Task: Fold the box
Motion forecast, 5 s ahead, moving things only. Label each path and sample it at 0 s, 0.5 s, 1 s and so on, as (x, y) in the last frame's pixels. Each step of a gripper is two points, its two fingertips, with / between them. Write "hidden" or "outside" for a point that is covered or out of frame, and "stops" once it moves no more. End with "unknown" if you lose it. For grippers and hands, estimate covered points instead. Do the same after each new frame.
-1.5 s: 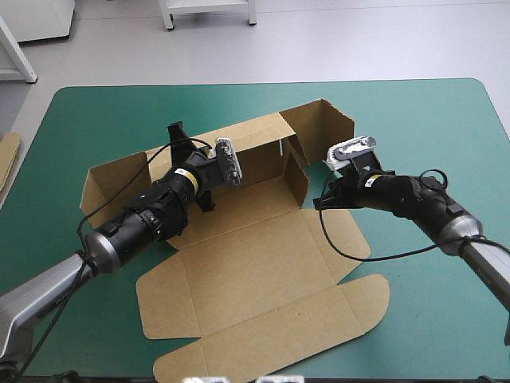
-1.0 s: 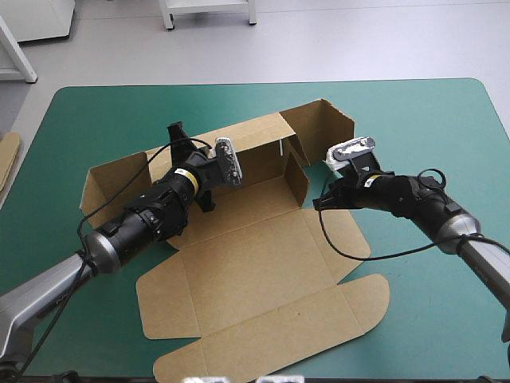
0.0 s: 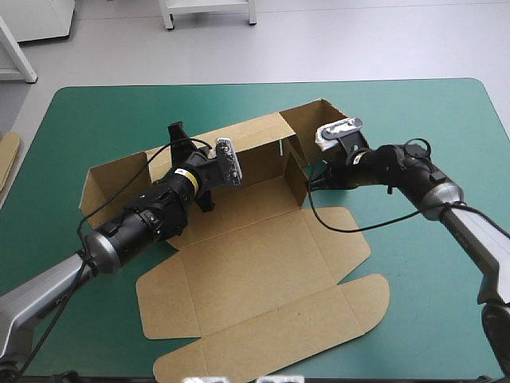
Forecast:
right gripper: (318, 180)/(320, 184) (317, 142)/(319, 146) (317, 105)/(319, 108) (316, 93)/(319, 97) (316, 98)/(319, 102) (315, 105)/(318, 109) (314, 111)/(317, 115) (312, 118)/(315, 121) (309, 131)/(312, 135) (321, 127)/(324, 131) (341, 112)/(344, 116)

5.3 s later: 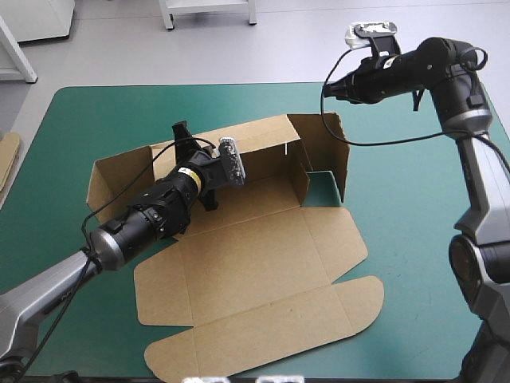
right gripper: (344, 97)/(347, 101) (325, 104)/(329, 108) (316, 114)/(319, 118) (313, 134)/(316, 138) (307, 155)/(309, 159) (304, 152)/(305, 158) (306, 164)/(307, 168) (301, 168)/(302, 172) (292, 170)/(293, 174) (285, 168)/(286, 172) (284, 165)/(286, 169)

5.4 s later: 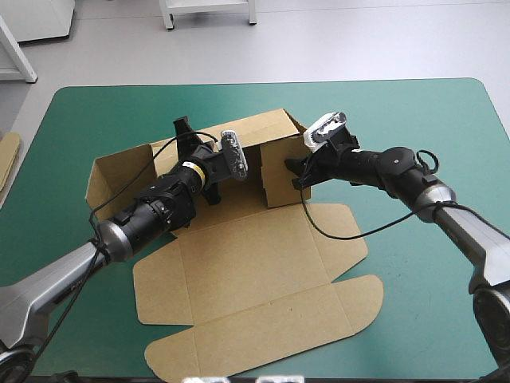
brown cardboard box: (239, 233) (239, 232) (239, 232) (239, 232) (241, 232) (244, 234) (247, 237) (250, 239) (250, 240) (251, 239) (261, 249)
left gripper: (221, 145)/(223, 151) (221, 144)/(223, 149) (220, 143)/(223, 148) (220, 142)/(222, 148) (220, 142)/(222, 148) (215, 141)/(226, 156) (210, 139)/(230, 167) (205, 139)/(234, 178) (208, 152)/(237, 193) (195, 170)/(228, 209) (162, 162)/(182, 182)
right gripper: (284, 162)/(286, 166) (283, 156)/(287, 157) (281, 156)/(290, 152) (279, 156)/(293, 149) (286, 152)/(293, 148) (288, 151)/(293, 148) (288, 151)/(293, 148) (288, 151)/(292, 148) (288, 151)/(292, 148) (288, 149)/(293, 147) (305, 157)/(309, 155)

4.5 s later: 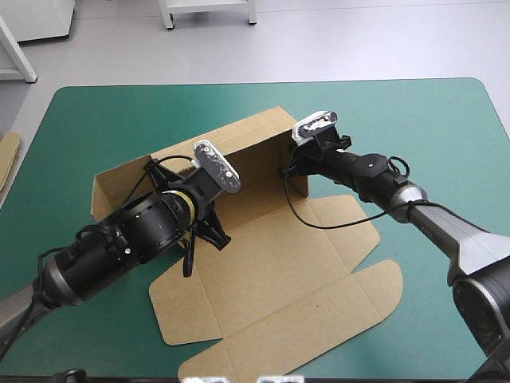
brown cardboard box: (251, 239) (261, 250) (274, 260) (288, 265) (287, 253) (281, 240) (277, 232) stops
left gripper: (194, 171)/(228, 209) (162, 162)/(181, 182) (128, 152)/(136, 158) (102, 142)/(105, 145) stops
right gripper: (288, 149)/(293, 147) (305, 157)/(310, 155) (323, 165)/(327, 163) (335, 168)/(339, 166) (328, 161)/(332, 160) (324, 156)/(330, 154) (320, 148)/(334, 144) (315, 156)/(336, 148) (310, 164)/(337, 153) (312, 164)/(335, 155) (317, 162)/(332, 157)

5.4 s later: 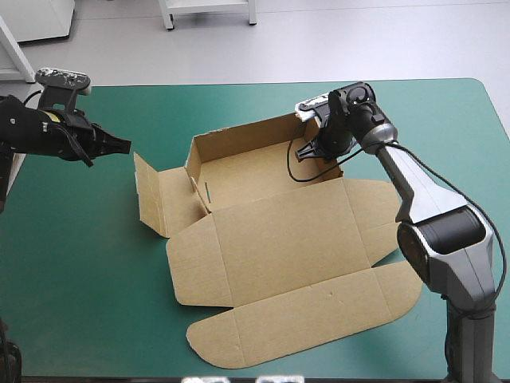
brown cardboard box: (277, 233) (316, 213) (350, 174) (350, 149) (323, 138) (326, 139) (330, 147) (329, 153) (326, 155) (318, 166) (317, 174)
left gripper: (105, 144)/(108, 148) (110, 142)/(114, 145) (130, 138)/(132, 141) (161, 135)/(161, 140) (183, 114)/(183, 119) (205, 98)/(205, 102) (213, 86)/(213, 90) (217, 83)/(217, 88) (223, 84)/(223, 90) (224, 87)/(224, 93) (233, 101)/(233, 106)
right gripper: (325, 161)/(330, 159) (368, 147)/(373, 145) (419, 114)/(424, 113) (436, 89)/(441, 87) (427, 74)/(431, 72) (418, 77)/(423, 75) (409, 85)/(414, 84) (403, 89)/(408, 88) (399, 91)/(404, 89) (384, 97)/(389, 96) (374, 103)/(379, 102)

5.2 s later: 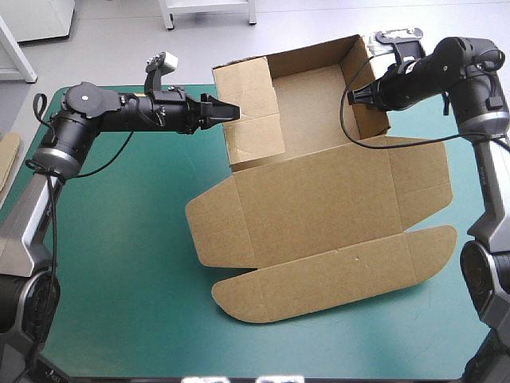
brown cardboard box: (319, 177) (308, 179) (305, 182) (299, 189) (270, 203) (262, 212) (263, 221) (268, 228) stops
left gripper: (239, 110)/(239, 115) (232, 116)/(234, 121) (222, 120)/(224, 123) (212, 125)/(215, 128) (188, 129)/(193, 131) (185, 133)/(193, 135) (189, 140)/(200, 143) (194, 150)/(205, 153) (195, 153)/(205, 155) stops
right gripper: (371, 106)/(375, 105) (361, 109)/(365, 108) (355, 112)/(360, 110) (350, 119)/(355, 117) (325, 136)/(330, 134) (317, 147)/(322, 146) (317, 154)/(322, 154) (319, 162)/(324, 161) stops

